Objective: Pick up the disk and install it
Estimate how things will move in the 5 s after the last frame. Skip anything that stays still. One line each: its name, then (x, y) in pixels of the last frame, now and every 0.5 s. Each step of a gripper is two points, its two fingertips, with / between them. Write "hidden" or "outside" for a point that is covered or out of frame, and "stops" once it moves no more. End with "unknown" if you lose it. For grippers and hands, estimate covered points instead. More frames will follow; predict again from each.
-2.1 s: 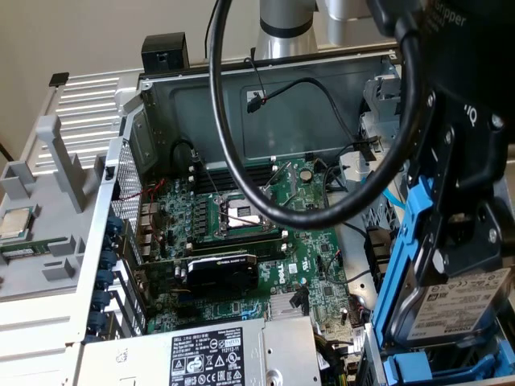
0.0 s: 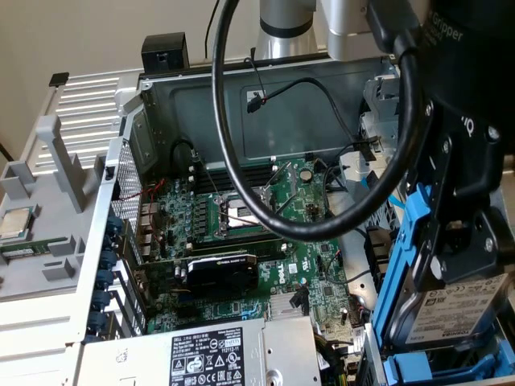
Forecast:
hard disk in blue caddy: (450, 273) (450, 273) (443, 294) (431, 330) stops
black two-finger gripper: (406, 255)/(420, 289) (406, 255)/(420, 290) (404, 252)/(420, 295) (400, 248)/(421, 302) (400, 248)/(421, 302) (401, 246)/(422, 301) (407, 240)/(426, 294) (411, 234)/(430, 288) (412, 232)/(431, 285) (413, 229)/(432, 282) (414, 226)/(433, 279)

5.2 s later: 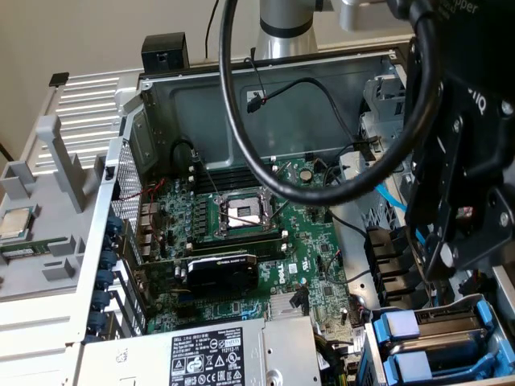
black two-finger gripper: (414, 225)/(434, 278) (419, 205)/(439, 258) (426, 187)/(447, 239) (434, 177)/(455, 228) (434, 174)/(456, 226) (436, 172)/(458, 223) (437, 171)/(459, 221) (438, 170)/(459, 220) (437, 161)/(463, 226) (440, 157)/(468, 227) (444, 155)/(472, 225)

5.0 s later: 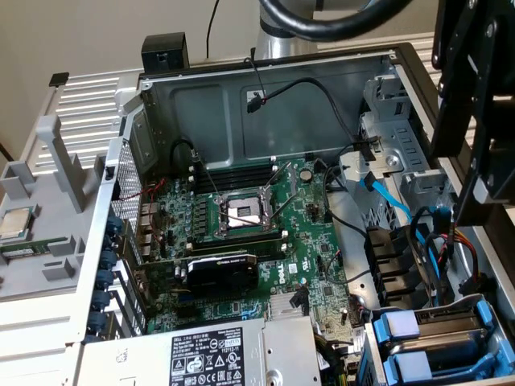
black two-finger gripper: (444, 155)/(472, 225) outside outside outside outside outside outside outside (513, 173)/(513, 240) (505, 179)/(511, 243) (495, 185)/(506, 246)

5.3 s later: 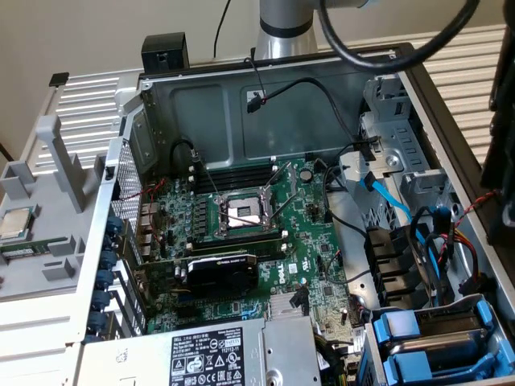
black two-finger gripper: (488, 188)/(504, 249) (486, 191)/(499, 250) (483, 193)/(495, 252) (480, 196)/(490, 254) (478, 197)/(488, 255) (475, 199)/(484, 257) (473, 202)/(481, 260) (471, 205)/(478, 262) (465, 208)/(469, 265) (460, 209)/(463, 265) (456, 210)/(458, 265)

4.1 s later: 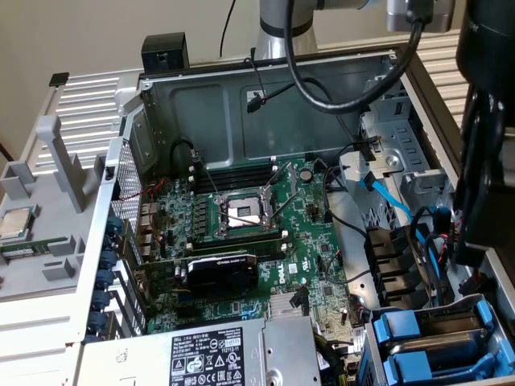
black two-finger gripper: (463, 209)/(468, 265) (459, 209)/(462, 265) (455, 211)/(458, 266) (452, 215)/(455, 270) (452, 217)/(454, 272) (452, 219)/(454, 274) (452, 221)/(454, 276) (452, 223)/(454, 275) (452, 226)/(453, 272) (451, 230)/(453, 270) (451, 234)/(452, 269)

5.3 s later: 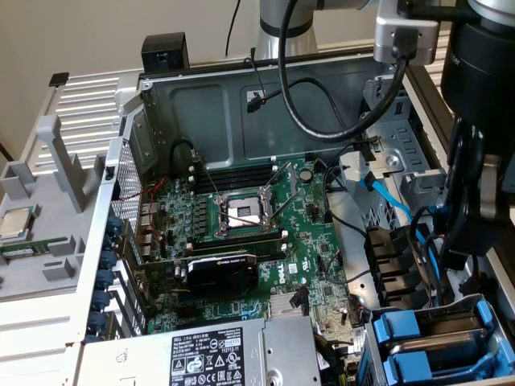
black two-finger gripper: (451, 236)/(452, 268) (450, 237)/(452, 266) (450, 238)/(451, 264) (449, 239)/(451, 263) (448, 239)/(450, 261) (446, 239)/(448, 260) stops

